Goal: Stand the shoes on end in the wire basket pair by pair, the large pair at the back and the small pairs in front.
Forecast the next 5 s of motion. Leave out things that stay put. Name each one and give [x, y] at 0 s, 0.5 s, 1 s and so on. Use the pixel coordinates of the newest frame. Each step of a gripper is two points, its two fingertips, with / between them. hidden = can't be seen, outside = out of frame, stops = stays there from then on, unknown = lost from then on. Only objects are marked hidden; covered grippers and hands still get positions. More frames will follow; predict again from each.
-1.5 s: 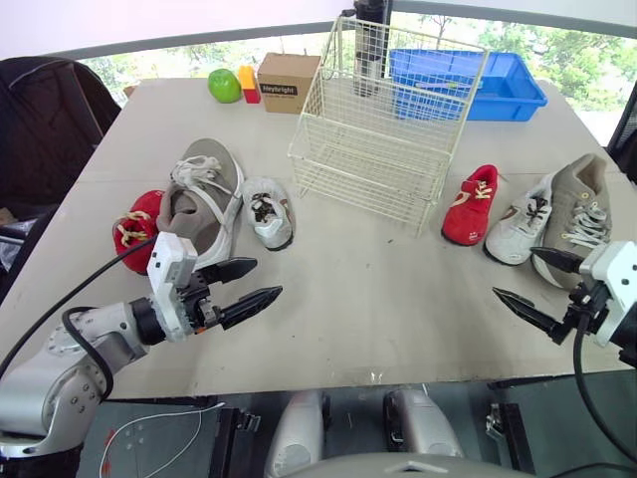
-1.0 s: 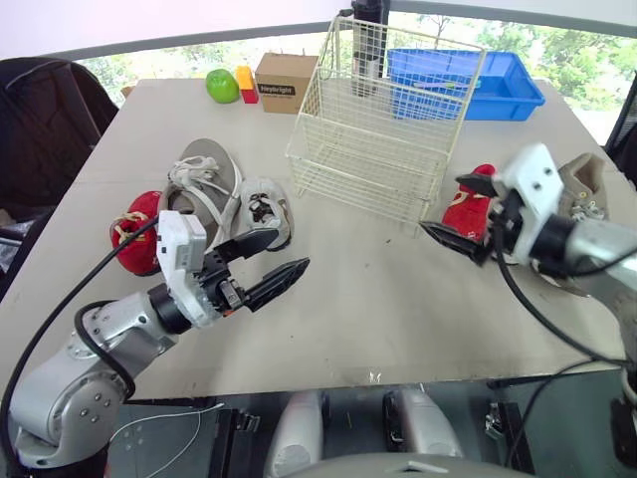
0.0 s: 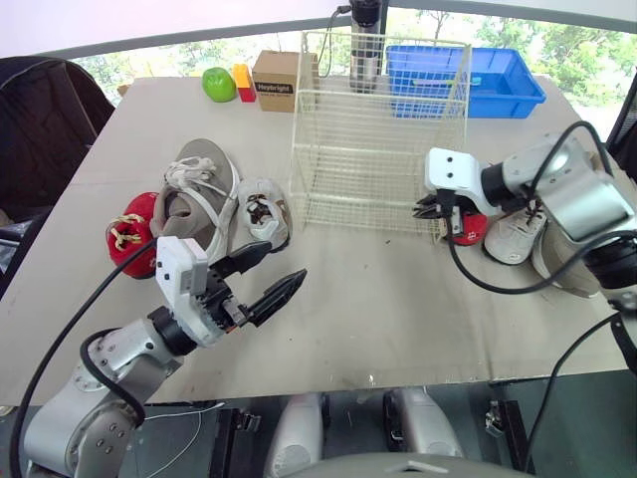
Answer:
large grey sneaker: [200, 204] [200, 204] [200, 204] [203, 204] [206, 204] [287, 169] [388, 125] [420, 99] [407, 85] [393, 70] [361, 59]
left gripper: [272, 244]/[307, 270] [248, 244]/[286, 263] [224, 245]/[265, 257] [206, 239]/[234, 243] [189, 232]/[204, 230] [240, 193]/[246, 203] [309, 145]/[306, 172] [339, 123]/[336, 149] [344, 116]/[345, 131] [348, 110]/[354, 112] [342, 99]/[349, 94]
right gripper: [416, 203]/[413, 214] [418, 200]/[418, 223] [420, 196]/[422, 231] [402, 194]/[394, 242] [385, 192]/[367, 254] [400, 150]/[385, 195] [424, 98]/[414, 118] [430, 69]/[422, 76] [424, 55]/[416, 58] [418, 41]/[410, 39] [381, 33]/[373, 29]

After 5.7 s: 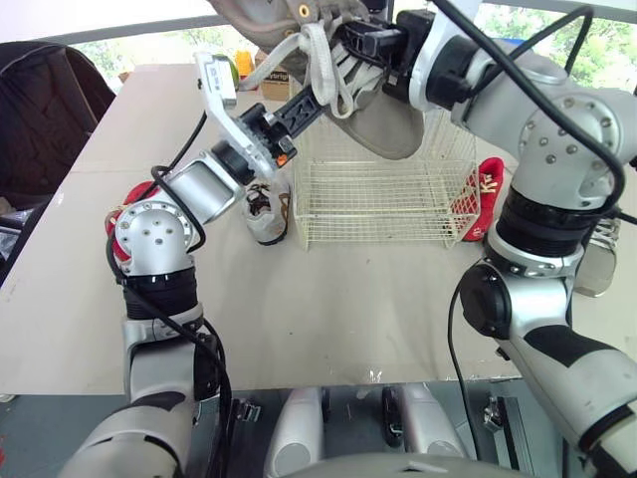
cream wire basket: [381, 147] [396, 147] [385, 145] [381, 144] [381, 144] [381, 144] [381, 144] [380, 144] [370, 143] [358, 144] [357, 147]
large grey sneaker: [328, 55] [353, 65] [380, 79] [392, 85] [395, 85] [394, 77] [379, 60] [361, 59] [346, 75] [337, 80] [335, 81]
small white shoe: hidden [532, 223] [525, 219] [523, 218] [523, 218] [523, 218] [523, 218] [523, 218] [523, 218] [521, 218] [517, 217]
left gripper: [326, 88]/[333, 85] [315, 80]/[321, 76] [332, 92]/[342, 90] [346, 98]/[358, 96] [359, 99]/[369, 96] [360, 79]/[369, 76] [346, 39]/[355, 50] [329, 35]/[339, 54] [297, 52]/[315, 74] [295, 63]/[324, 95] [371, 140]/[396, 181]
right gripper: [343, 35]/[336, 32] [383, 45]/[376, 42] [422, 59]/[415, 56] [439, 63]/[431, 61] [440, 61]/[432, 59] [452, 56]/[427, 71] [493, 102]/[455, 130] [522, 143]/[474, 180] [526, 153]/[473, 194] [541, 166]/[496, 197] [561, 194]/[539, 211]

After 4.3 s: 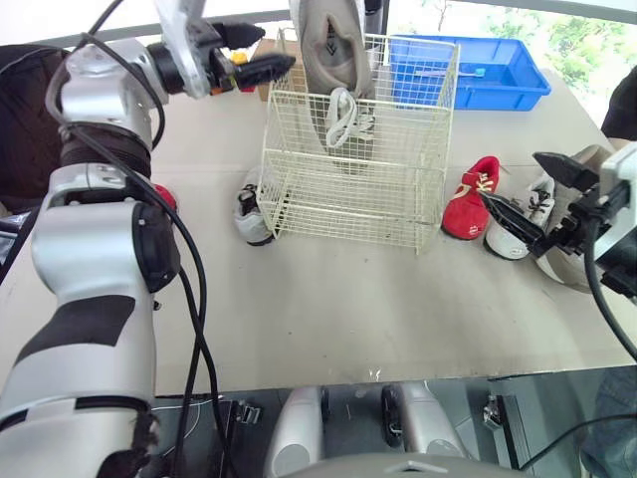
large grey sneaker: [576, 221] [573, 220] [569, 219] [530, 143] [482, 48] [429, 37] [408, 69] [406, 80] [410, 82] stops
small white shoe: [257, 207] [258, 209] [259, 211] [259, 211] [259, 211] [259, 211] [259, 211] [259, 211] [259, 211] [241, 198] [207, 132]
left gripper: [265, 32]/[296, 60] [340, 109]/[368, 147] [416, 186]/[439, 234] [402, 189]/[429, 228] [367, 173]/[398, 200] [326, 164]/[361, 185] [302, 162]/[338, 184] [281, 173]/[318, 190] [227, 213]/[264, 215] [230, 216]/[247, 218] [185, 164]/[198, 161]
right gripper: [532, 154]/[479, 191] [553, 183]/[522, 205] [573, 211]/[565, 219] outside outside [430, 48]/[416, 62] [437, 72]/[424, 81] [462, 114]/[423, 129] [425, 174]/[401, 234] [425, 179]/[399, 239] [425, 130]/[398, 195]

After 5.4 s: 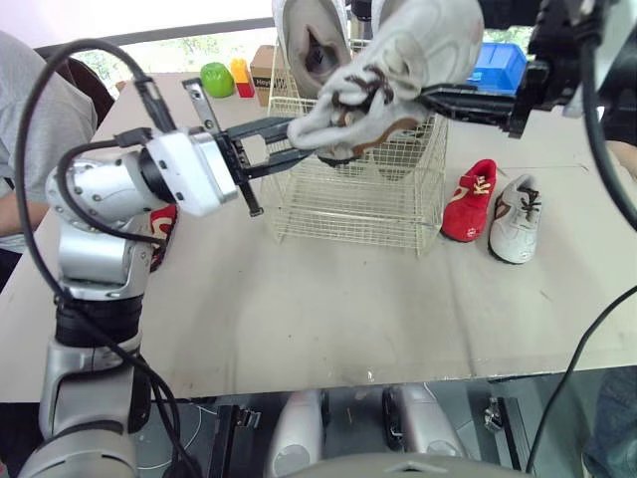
small white shoe: [388, 85] [390, 139] [400, 167] [370, 148] [369, 132] [314, 50] [318, 100] [326, 139] [328, 142] [326, 143] [321, 143]
small white shoe: [518, 218] [518, 218] [518, 218] [518, 218] [518, 218] [518, 218] [518, 218] [518, 218] [518, 219] [519, 220] [540, 164]
left gripper: [307, 122]/[315, 149] [318, 146]/[322, 172] [336, 157]/[332, 181] [346, 195]/[359, 198] [349, 167]/[361, 167] [288, 48]/[300, 57] [290, 86]/[303, 114] [282, 114]/[296, 153] [286, 134]/[302, 175] [350, 199]/[366, 249] [366, 212]/[382, 263]
right gripper: [438, 10]/[414, 97] [460, 63]/[441, 137] [418, 129]/[412, 160] [403, 135]/[384, 152] [405, 135]/[381, 154] [447, 153]/[409, 202] [456, 164]/[414, 215] [465, 177]/[422, 223] [486, 188]/[454, 225] [517, 191]/[506, 217] [557, 152]/[546, 162]

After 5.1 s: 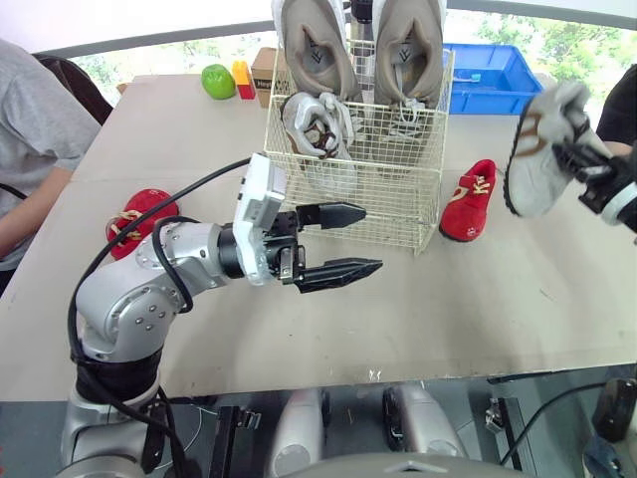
large grey sneaker: [324, 82] [324, 82] [325, 86] [327, 86] [330, 85] [332, 84] [333, 84] [335, 84] [330, 84] [343, 83] [340, 83]
large grey sneaker: [407, 84] [407, 84] [411, 86] [413, 86] [417, 86] [419, 86] [421, 86] [416, 86] [411, 86] [424, 86] [420, 85]
small white shoe: [320, 143] [320, 143] [322, 150] [324, 150] [325, 149] [324, 148] [323, 147] [327, 159] [324, 159] [335, 158] [333, 158]
small white shoe: [545, 149] [450, 78] [415, 141] [415, 156] [417, 157] [419, 158] [421, 158] [418, 159] [414, 159] [425, 159] [423, 159]
left gripper: [366, 212]/[383, 263] [310, 198]/[333, 235] [288, 192]/[315, 227] [281, 185]/[314, 210] [297, 141]/[326, 139] [299, 130]/[317, 134] [302, 119]/[308, 129] [304, 131]/[310, 142] [237, 84]/[274, 113] [75, 221]/[125, 218] [107, 250]/[153, 247]
right gripper: [565, 141]/[553, 148] [474, 78]/[456, 88] [431, 149]/[417, 159] [452, 164]/[404, 179] [435, 180]/[394, 223] [438, 183]/[398, 226] [442, 186]/[401, 229] [441, 189]/[400, 231] [435, 193]/[396, 236] [407, 202]/[377, 250] [402, 224]/[380, 278]

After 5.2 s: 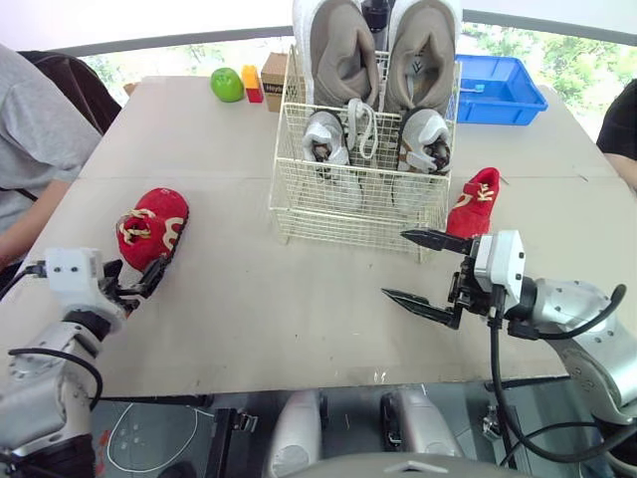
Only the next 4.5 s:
large grey sneaker: [338, 83] [338, 83] [338, 83] [336, 81] [332, 78] [332, 78] [332, 78] [330, 78] [325, 78] [330, 78]
small white shoe: [332, 158] [332, 158] [332, 158] [329, 156] [324, 153] [324, 153] [324, 153] [322, 153] [317, 153] [323, 153]
small red shoe: [153, 230] [153, 226] [205, 193] [321, 167] [381, 190] [381, 211] [384, 218] [385, 211] [381, 190] [370, 149]
left gripper: [120, 261]/[164, 258] [121, 246]/[155, 241] [166, 208]/[176, 215] [257, 159]/[255, 184] [318, 165]/[312, 187] [331, 165]/[323, 186] [337, 163]/[327, 186] [327, 160]/[320, 181] [297, 153]/[297, 172] [310, 174]/[318, 180]
right gripper: [400, 233]/[381, 290] [402, 230]/[382, 286] [429, 153]/[404, 211] [439, 83]/[414, 133] [392, 141]/[379, 162] [397, 173]/[388, 185] [404, 189]/[396, 202] [408, 191]/[400, 205] [408, 182]/[400, 193] [402, 160]/[394, 166]

